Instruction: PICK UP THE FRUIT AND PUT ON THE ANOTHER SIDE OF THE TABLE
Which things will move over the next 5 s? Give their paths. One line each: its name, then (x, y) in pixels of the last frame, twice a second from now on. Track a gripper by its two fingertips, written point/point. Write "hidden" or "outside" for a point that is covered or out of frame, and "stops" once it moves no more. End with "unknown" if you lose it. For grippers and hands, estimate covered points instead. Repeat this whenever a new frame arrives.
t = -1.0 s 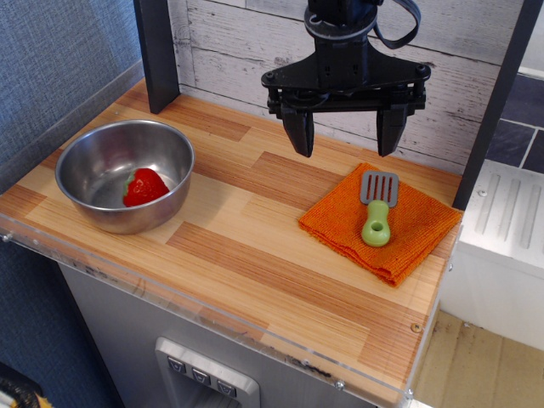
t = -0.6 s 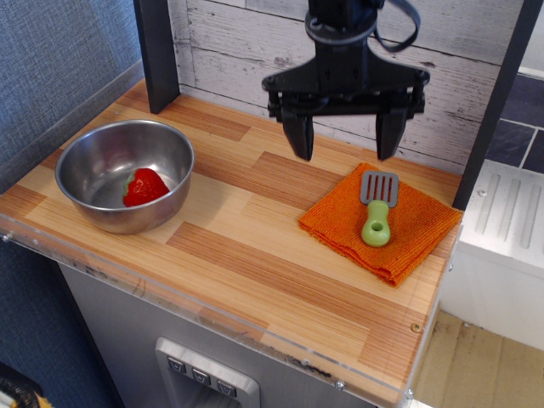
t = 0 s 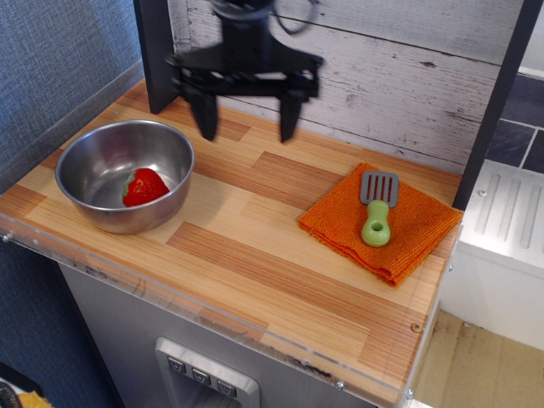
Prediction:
red strawberry: (145, 189) (145, 189) (145, 189) (143, 190) (137, 191) (130, 192) (150, 175) (200, 131) (250, 87) (273, 110) (297, 133)
black robot gripper: (209, 139)/(286, 141) (150, 120)/(221, 118) (112, 141)/(181, 140) (101, 169)/(168, 167) (97, 191)/(160, 188) (102, 201)/(159, 198) (122, 185)/(180, 181) (171, 141)/(229, 136) (220, 97)/(278, 92) (245, 119)/(300, 115) (269, 141)/(322, 138)

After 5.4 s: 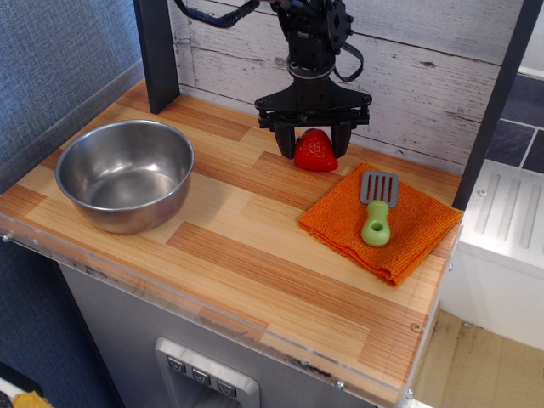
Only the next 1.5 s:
black robot gripper: (289, 158)/(339, 156) (287, 140)/(343, 137) (285, 122)/(346, 118) (284, 108)/(349, 102)

